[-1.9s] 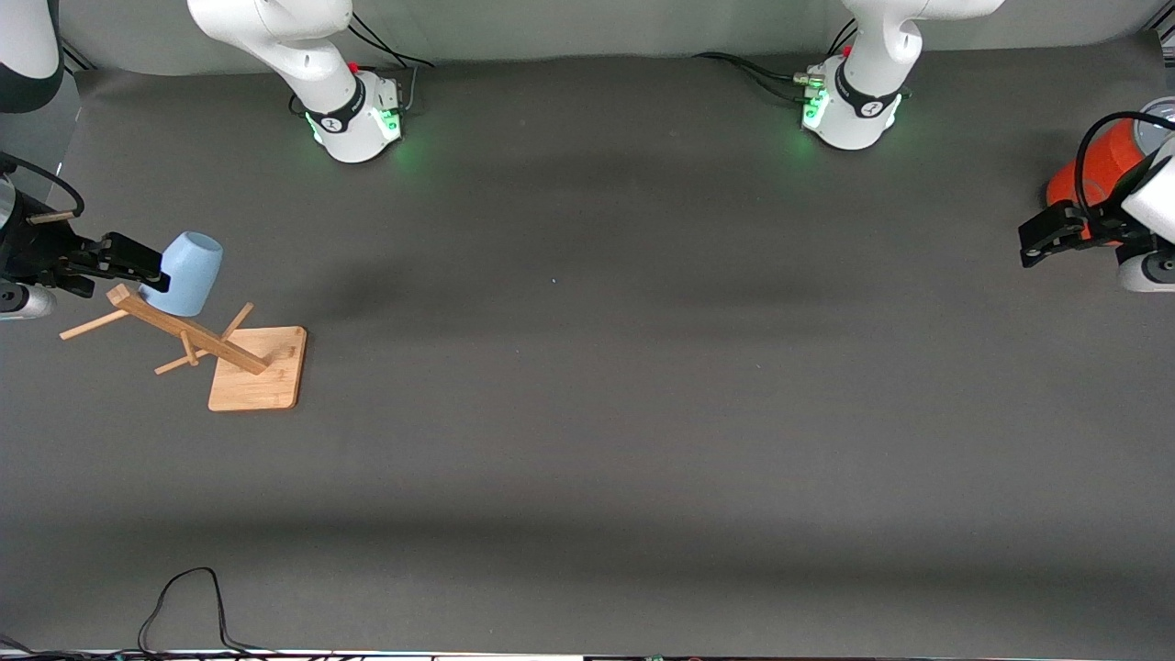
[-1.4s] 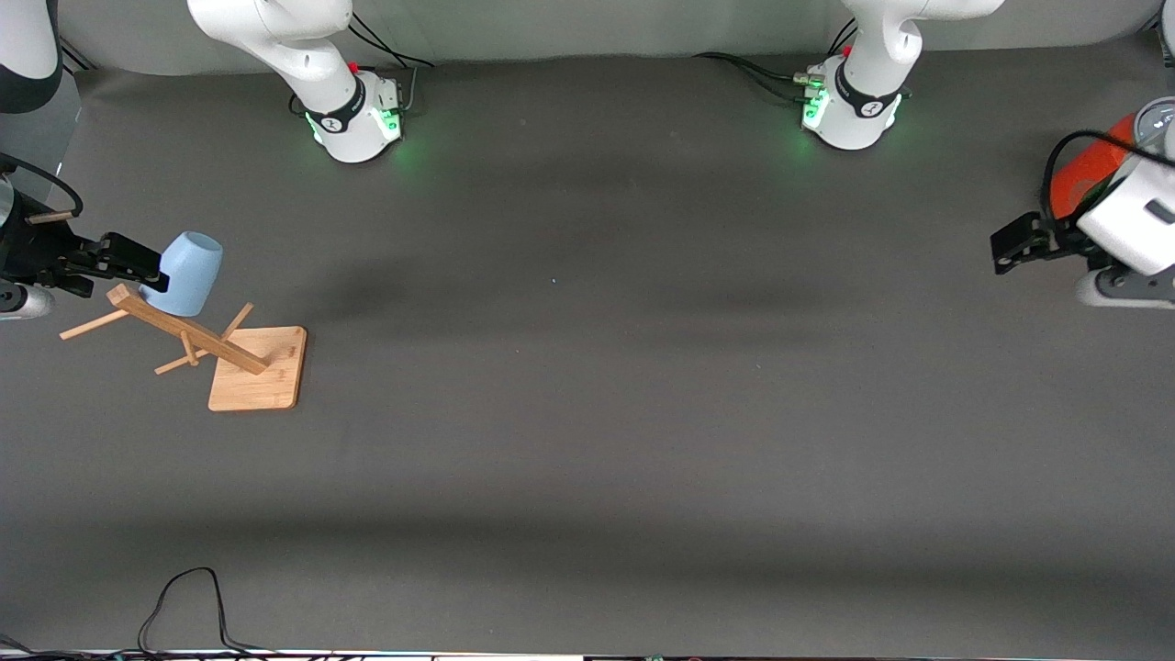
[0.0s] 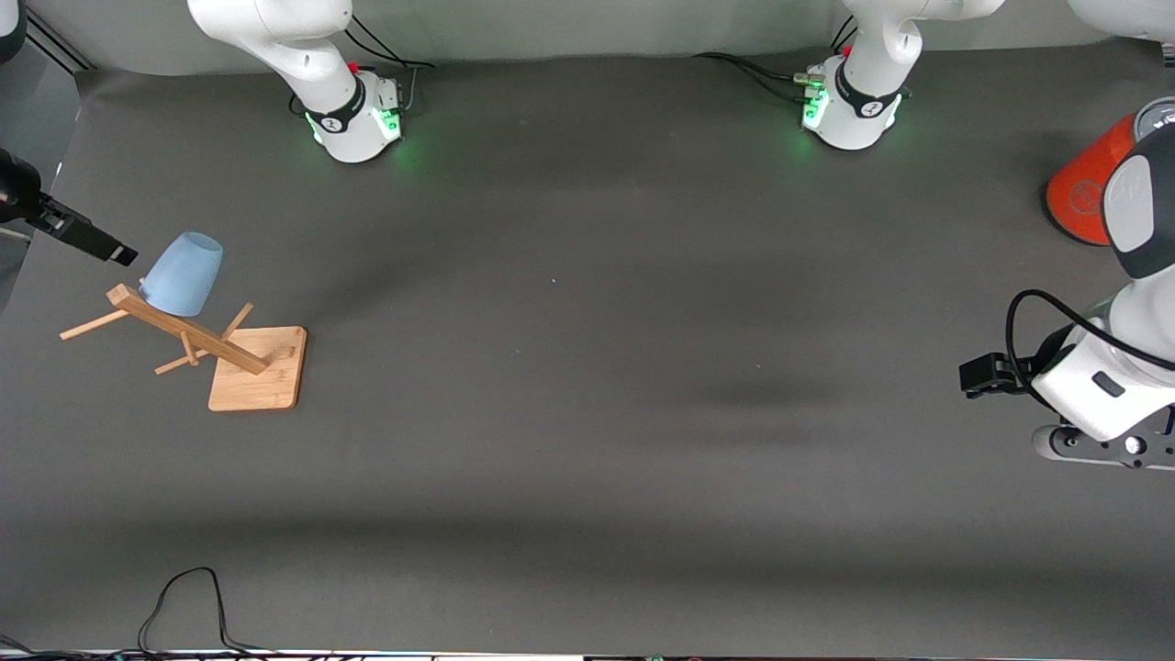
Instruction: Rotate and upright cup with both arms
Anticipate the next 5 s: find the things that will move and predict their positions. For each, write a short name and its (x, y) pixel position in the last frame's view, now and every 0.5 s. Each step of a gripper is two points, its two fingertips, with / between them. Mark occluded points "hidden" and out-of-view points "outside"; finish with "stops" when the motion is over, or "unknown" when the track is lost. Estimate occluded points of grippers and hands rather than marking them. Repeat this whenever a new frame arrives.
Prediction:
light blue cup: (184, 274) (184, 274) (185, 274) (187, 274) (184, 267) (195, 243) (319, 236) (444, 229) (561, 226) (623, 265) (636, 280)
robot's right gripper: (84, 229)/(130, 259) (122, 232)/(159, 269) (155, 260)/(189, 296) (166, 271)/(200, 306) (170, 274)/(199, 304) (171, 240)/(201, 271) (250, 198)/(276, 235) (398, 171)/(417, 215) (544, 211)/(553, 255) (607, 248)/(610, 287) (622, 265)/(622, 301)

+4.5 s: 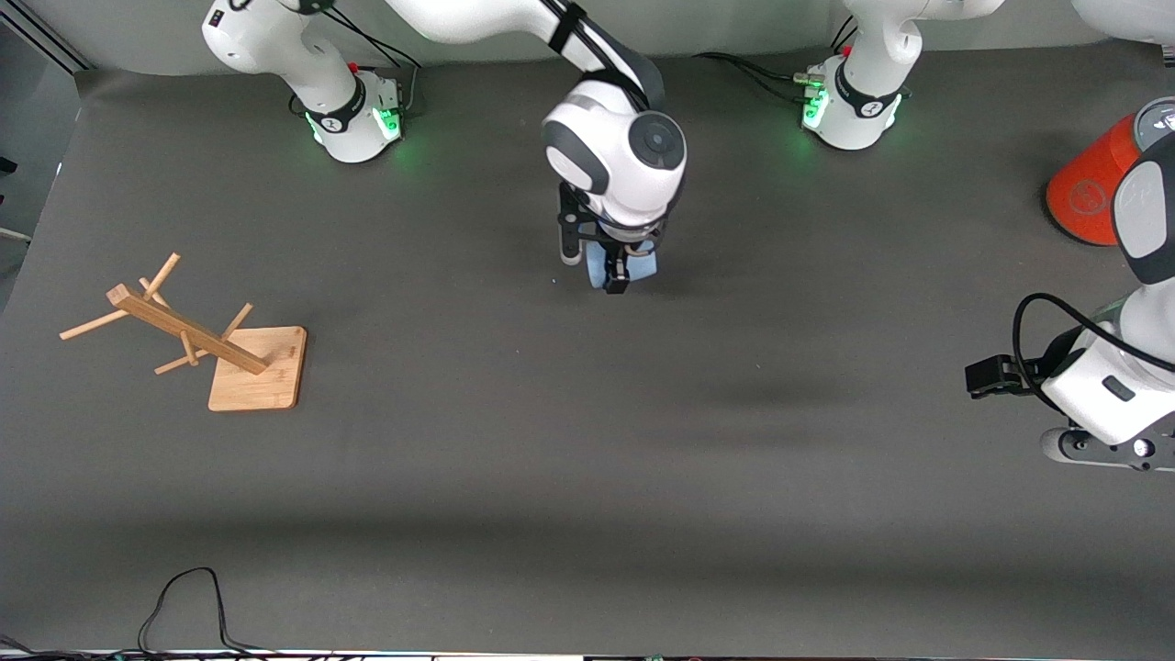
light blue cup: (622, 264) (636, 280) (639, 285) (639, 287) (639, 287) (638, 283) (637, 276) stops
robot's left gripper: (976, 391)/(1059, 396) (976, 391)/(1059, 396) (977, 391)/(1059, 396) (979, 391)/(1061, 396) (979, 391)/(1061, 396) (979, 392)/(1061, 396) (979, 391)/(1061, 396) (979, 391)/(1061, 396) (978, 391)/(1060, 396) (974, 387)/(1055, 392) (856, 334)/(931, 337)
robot's right gripper: (606, 246)/(608, 286) (622, 265)/(622, 301) (624, 269)/(623, 306) (624, 268)/(623, 310) (622, 252)/(622, 296) (546, 207)/(556, 263) (365, 204)/(398, 264) (198, 227)/(244, 276) (104, 250)/(162, 274) (75, 284)/(144, 283) (79, 293)/(149, 290)

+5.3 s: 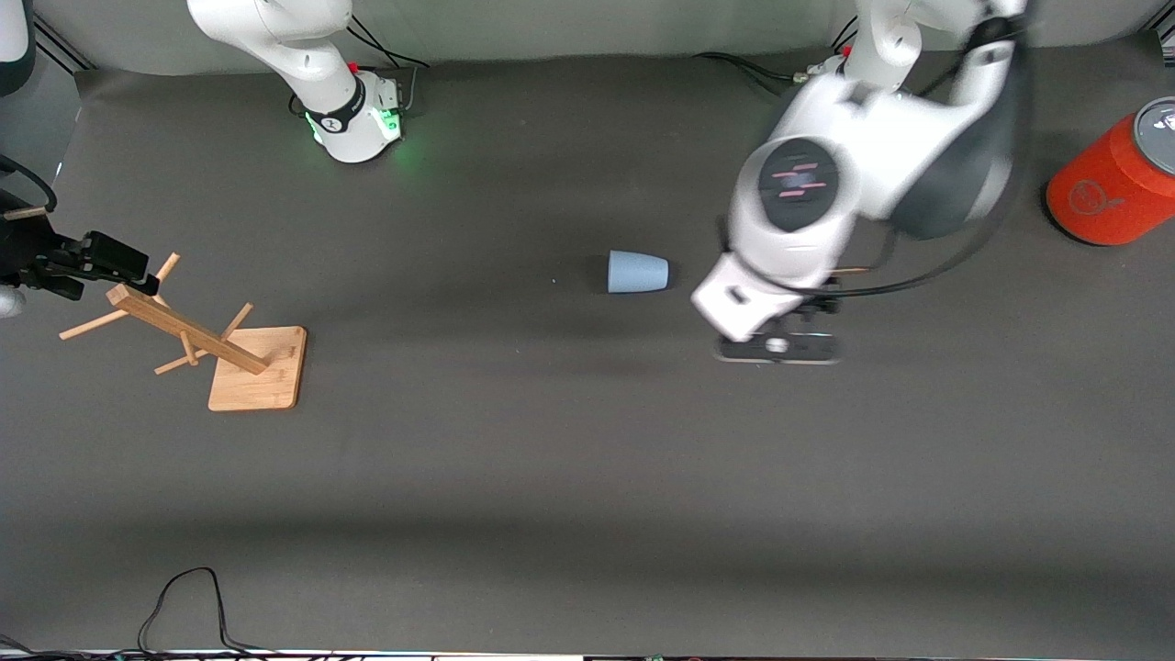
light blue cup: (637, 272) (637, 272) (637, 272) (637, 272) (637, 270) (637, 268) (637, 268) (636, 265) (655, 288) (681, 319) hidden
robot's left gripper: (729, 314)/(797, 314) (625, 314)/(674, 317) (605, 308)/(645, 314) (608, 295)/(641, 301) (617, 293)/(648, 299) (592, 278)/(630, 284) (601, 269)/(635, 274) (623, 275)/(639, 280) (638, 288)/(644, 289) (693, 325)/(696, 326) (813, 367)/(818, 368)

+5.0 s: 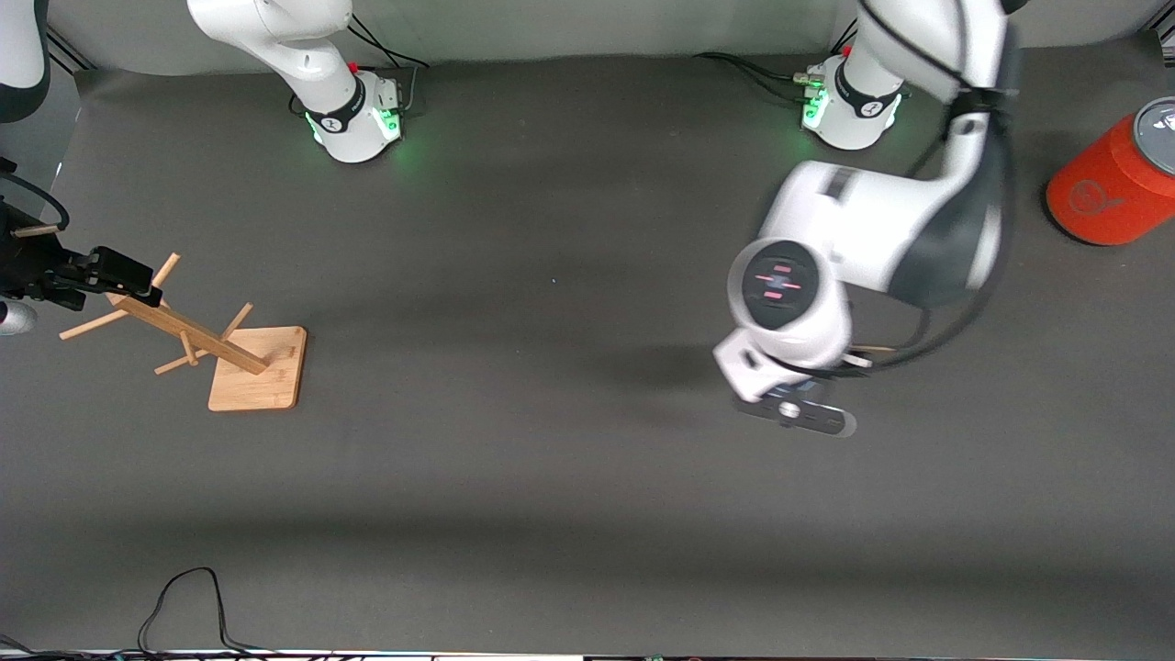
light blue cup: hidden hidden hidden (899, 389) (903, 387) (907, 386) (907, 386) (899, 383) (890, 380) (862, 380) (778, 388)
robot's left gripper: (815, 368)/(820, 369) (885, 393)/(889, 394) (910, 393)/(914, 394) (920, 394)/(924, 394) (924, 393)/(928, 393) (928, 393)/(932, 393) (928, 392)/(932, 393) (928, 392)/(932, 393) (921, 388)/(925, 388) (895, 382)/(898, 382) (819, 387)/(823, 387)

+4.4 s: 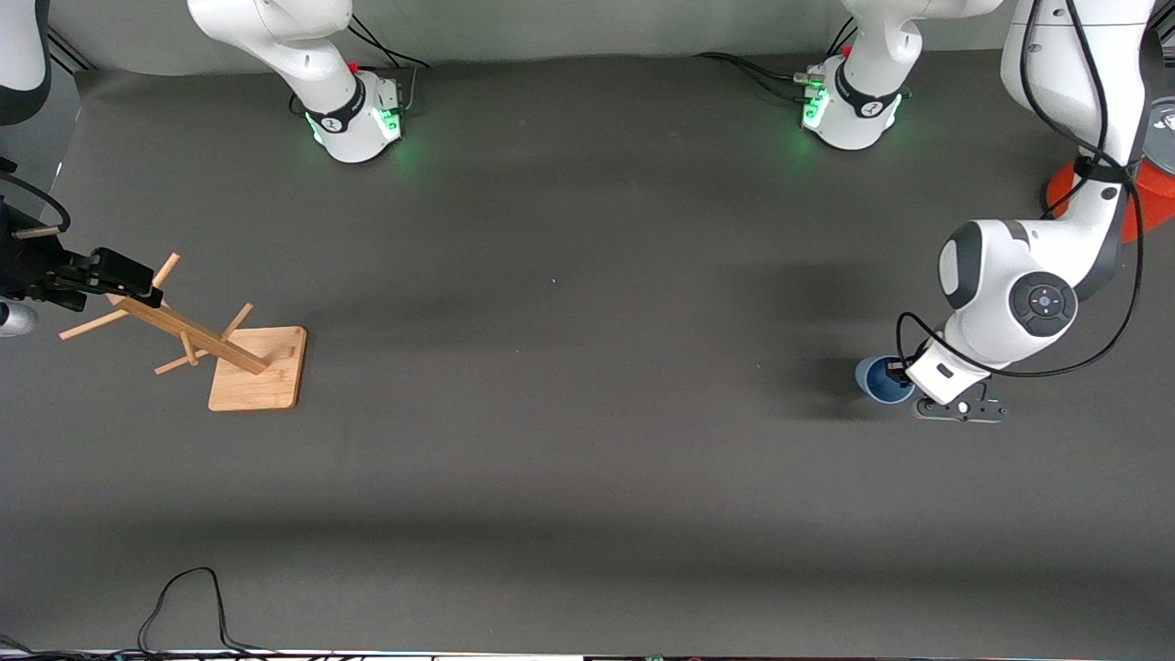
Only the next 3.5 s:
light blue cup: (883, 378) (799, 386) (720, 392) (705, 385) stops
robot's left gripper: (903, 382)/(906, 383) (843, 386)/(847, 386) (739, 391)/(743, 391) (707, 396)/(727, 391) (712, 395)/(763, 376) (815, 390)/(876, 375) (954, 332)/(1024, 322) (954, 309)/(1027, 303)

